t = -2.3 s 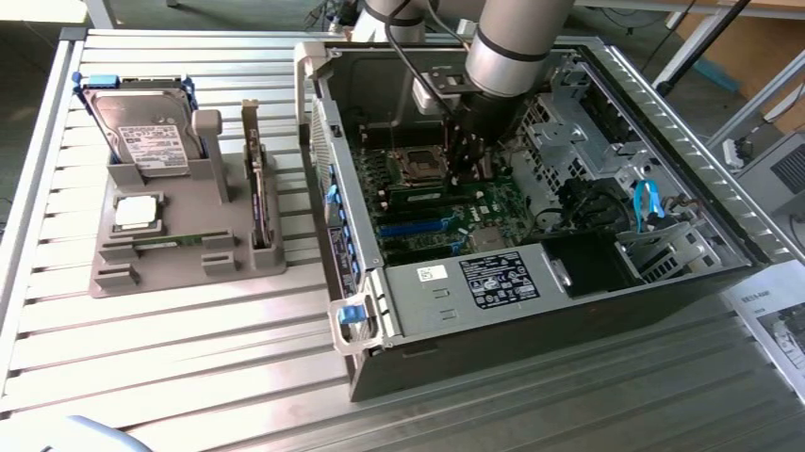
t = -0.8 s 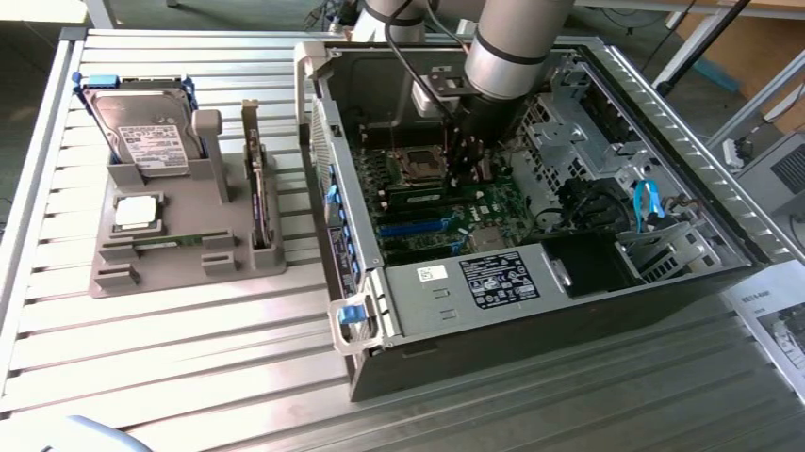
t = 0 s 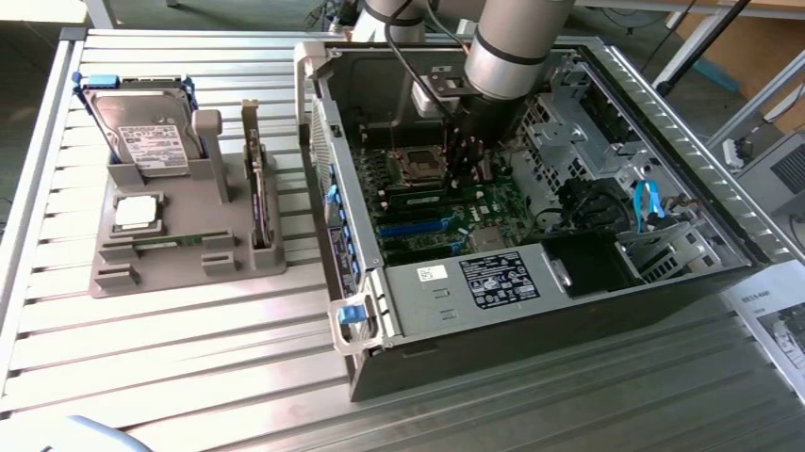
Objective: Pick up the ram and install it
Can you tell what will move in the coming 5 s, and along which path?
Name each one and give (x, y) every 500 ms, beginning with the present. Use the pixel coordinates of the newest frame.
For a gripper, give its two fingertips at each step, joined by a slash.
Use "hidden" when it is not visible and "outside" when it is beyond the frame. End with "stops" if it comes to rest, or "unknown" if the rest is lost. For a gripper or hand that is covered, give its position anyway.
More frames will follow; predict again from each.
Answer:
gripper: (450, 189)/(452, 194) (450, 189)/(452, 194) (451, 188)/(453, 193) (452, 185)/(454, 190) (453, 182)/(455, 187) (455, 178)/(457, 183) (457, 172)/(459, 177) (459, 167)/(461, 172) (461, 163)/(463, 168) (463, 158)/(465, 163) (465, 154)/(467, 159)

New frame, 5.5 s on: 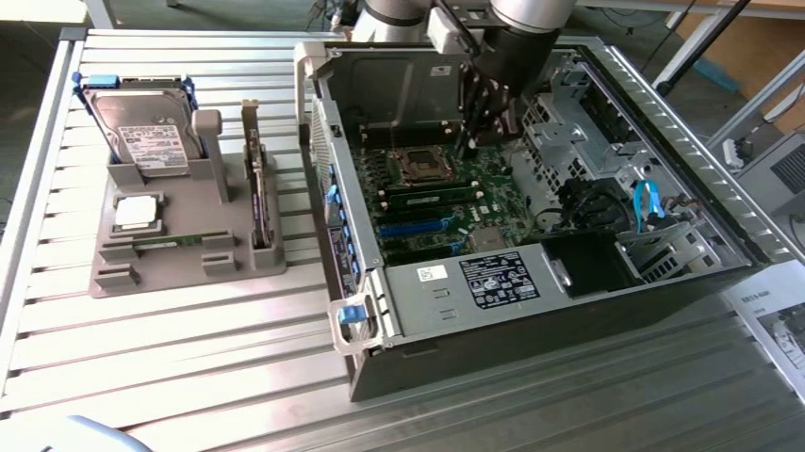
gripper: (466, 150)/(469, 155) (467, 147)/(470, 152) (469, 144)/(471, 149) (470, 141)/(472, 146) (471, 139)/(473, 144) (471, 139)/(473, 144) (471, 139)/(473, 144) (471, 139)/(473, 144) (472, 141)/(472, 141) (473, 141)/(473, 141) (481, 141)/(482, 141)

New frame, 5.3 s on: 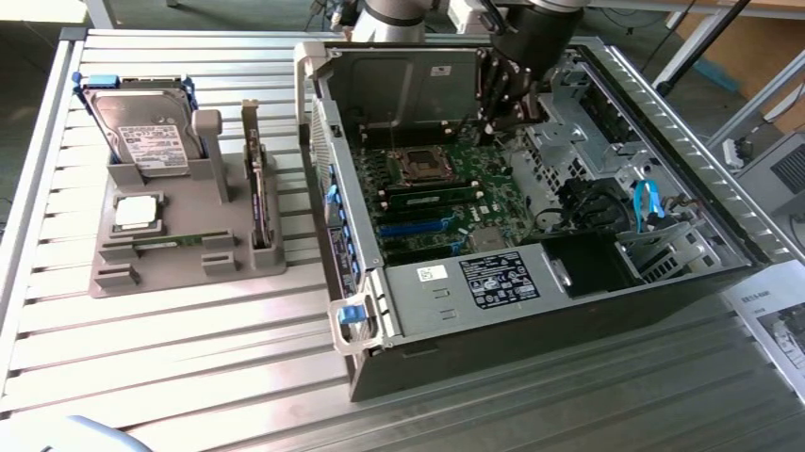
gripper: (486, 140)/(486, 140) (494, 140)/(494, 140) (499, 139)/(499, 140) (502, 139)/(502, 139) (502, 140)/(502, 140) (501, 142)/(501, 142) (501, 143)/(501, 143) stops

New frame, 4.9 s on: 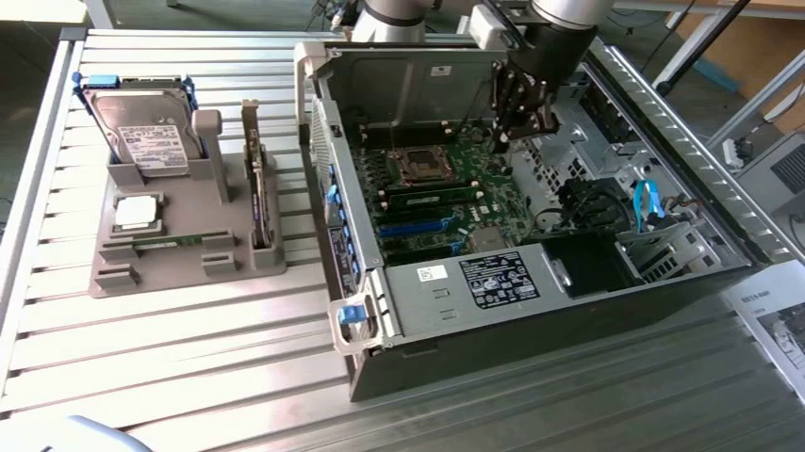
gripper: (498, 148)/(498, 149) (498, 149)/(498, 149) (497, 151)/(497, 151) (496, 153)/(496, 153) (496, 155)/(496, 155) (495, 157)/(495, 157) (494, 159)/(494, 159) (494, 160)/(494, 160) stops

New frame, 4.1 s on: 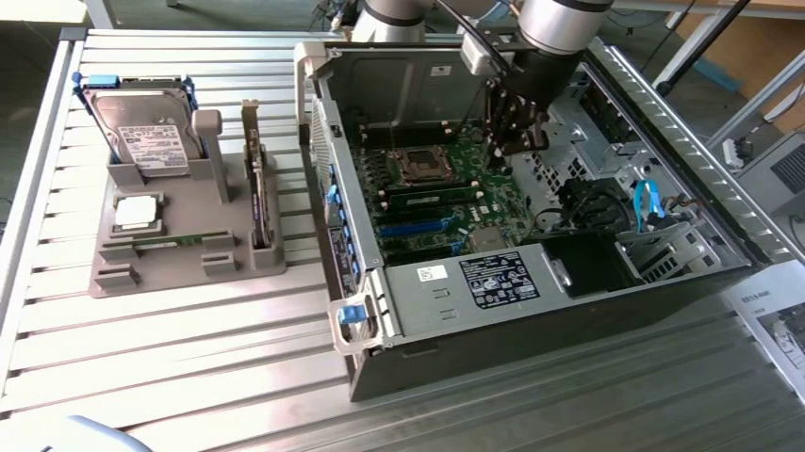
gripper: (494, 163)/(494, 163) (493, 165)/(493, 165) (493, 166)/(493, 167) (493, 168)/(493, 168) (493, 168)/(493, 168) (492, 168)/(493, 168) (490, 169)/(490, 169) (489, 170)/(490, 170) (488, 172)/(488, 172) stops

